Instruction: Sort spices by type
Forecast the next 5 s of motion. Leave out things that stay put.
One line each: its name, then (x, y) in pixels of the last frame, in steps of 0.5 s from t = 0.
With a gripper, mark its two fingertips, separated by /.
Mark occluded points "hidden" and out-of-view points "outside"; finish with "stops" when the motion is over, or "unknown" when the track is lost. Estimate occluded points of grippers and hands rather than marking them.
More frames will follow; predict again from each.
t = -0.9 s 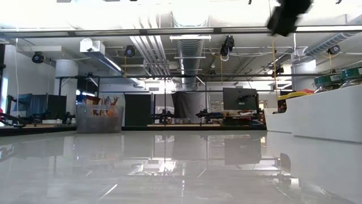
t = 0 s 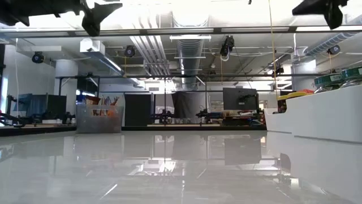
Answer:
robot's left gripper: (123, 4)/outside (112, 17)/outside (103, 30)/(95, 13) (95, 38)/(86, 25) (95, 45)/(83, 33) (94, 57)/(81, 49) stops
robot's right gripper: (286, 15)/(286, 15) outside outside outside (286, 35)/(286, 36) (286, 51)/(286, 51) stops

